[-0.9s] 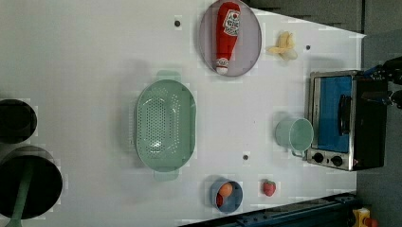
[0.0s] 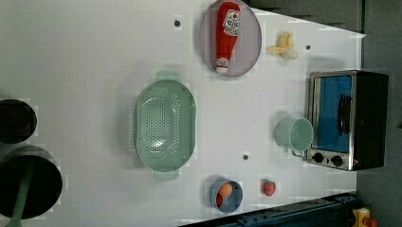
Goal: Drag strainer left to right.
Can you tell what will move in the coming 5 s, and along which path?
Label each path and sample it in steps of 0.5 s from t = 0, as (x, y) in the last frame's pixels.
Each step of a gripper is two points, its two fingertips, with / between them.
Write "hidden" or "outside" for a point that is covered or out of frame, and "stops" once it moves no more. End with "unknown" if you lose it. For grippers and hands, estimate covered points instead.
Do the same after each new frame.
green strainer: (166, 125) (166, 125) (166, 125) (166, 125) (168, 126) (175, 126) (184, 127) (205, 122) (231, 121) (250, 118) (266, 120)
robot gripper: outside outside (181, 136)/(200, 166) (167, 123)/(175, 154) (175, 113)/(178, 142) (178, 116)/(182, 145) (189, 113)/(191, 142) (212, 106)/(213, 135) (235, 106)/(237, 132) (256, 103)/(256, 128) (268, 107)/(270, 132)

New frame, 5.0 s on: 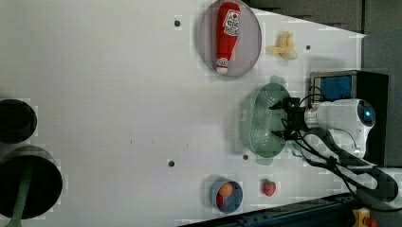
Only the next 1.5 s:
robot gripper: (269, 108)/(271, 132) (273, 107)/(283, 130) (325, 100)/(334, 128) (371, 119)/(377, 137)

